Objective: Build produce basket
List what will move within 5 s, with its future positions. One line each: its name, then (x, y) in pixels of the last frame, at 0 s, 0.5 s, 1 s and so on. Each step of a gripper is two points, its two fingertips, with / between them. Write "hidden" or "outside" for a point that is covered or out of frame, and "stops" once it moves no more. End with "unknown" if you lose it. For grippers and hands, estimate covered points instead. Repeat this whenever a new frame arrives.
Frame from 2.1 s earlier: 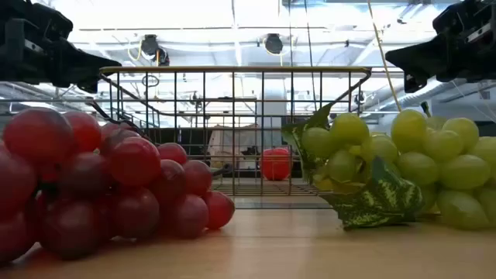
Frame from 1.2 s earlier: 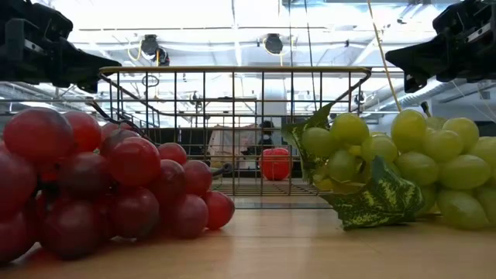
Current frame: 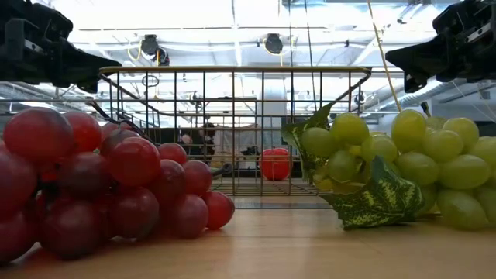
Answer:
robot's left gripper: (119, 66)/(118, 65) (119, 66)/(118, 65) (120, 66)/(118, 65) (119, 66)/(118, 65) (119, 66)/(118, 65) (119, 66)/(118, 65) (119, 66)/(118, 65) (120, 66)/(119, 65) (121, 60)/(119, 58) (120, 29)/(118, 27) outside
robot's right gripper: (386, 59)/(386, 59) (386, 59)/(386, 59) (386, 59)/(386, 59) (386, 59)/(386, 59) (386, 59)/(386, 59) (384, 63)/(384, 63) (379, 21)/(379, 21) outside outside outside outside

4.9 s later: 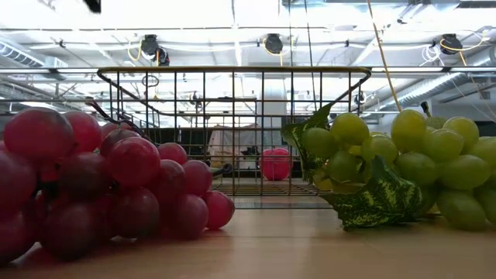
robot's right gripper: outside outside outside outside outside outside outside outside (430, 21)/(427, 24) (444, 91)/(433, 98) (425, 93)/(414, 100)

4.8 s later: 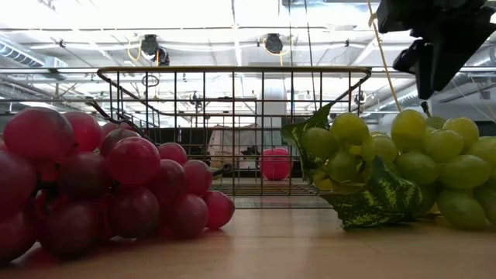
green pear: (447, 157) (447, 157) (447, 157) (447, 157) (444, 118) (420, 22) hidden hidden hidden hidden hidden
robot's right gripper: (433, 91)/(423, 99) (423, 97)/(412, 103) (422, 105)/(411, 110) (432, 118)/(424, 123) (423, 85)/(422, 86) outside outside outside outside outside outside

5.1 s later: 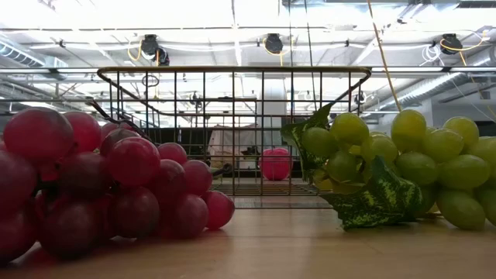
green pear: hidden hidden hidden hidden hidden hidden hidden (289, 72) (284, 108) (282, 134) (284, 146)
robot's right gripper: outside outside outside outside outside outside outside (290, 45)/(290, 46) (281, 86)/(282, 86) (290, 114)/(291, 115) (298, 118)/(301, 119)

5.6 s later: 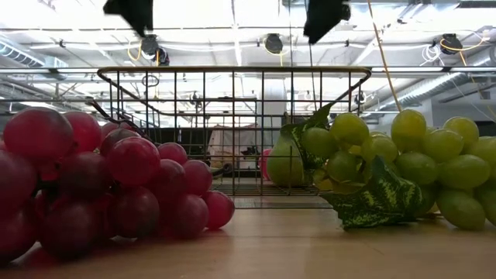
dark red pomegranate: hidden hidden hidden hidden hidden hidden (164, 108) (188, 32) hidden hidden hidden
robot's left gripper: (142, 42)/(150, 36) (108, 107)/(133, 103) (117, 137)/(137, 136) (124, 152)/(141, 153) (132, 158)/(147, 161) (135, 158)/(146, 160) (155, 101)/(168, 96) (180, 31)/(194, 10) outside outside outside
robot's right gripper: (307, 36)/(312, 43) (320, 38)/(322, 41) (323, 39)/(324, 43) (313, 18)/(316, 29) outside/(298, 1) outside outside outside outside outside outside

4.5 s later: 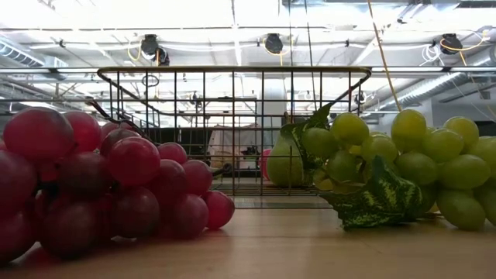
dark red pomegranate: hidden hidden hidden hidden hidden hidden hidden hidden (199, 78) (182, 120) (173, 145)
robot's left gripper: outside outside outside outside outside outside outside (201, 28)/outside (191, 91)/(191, 72) (164, 110)/(170, 94) (153, 110)/(160, 87)

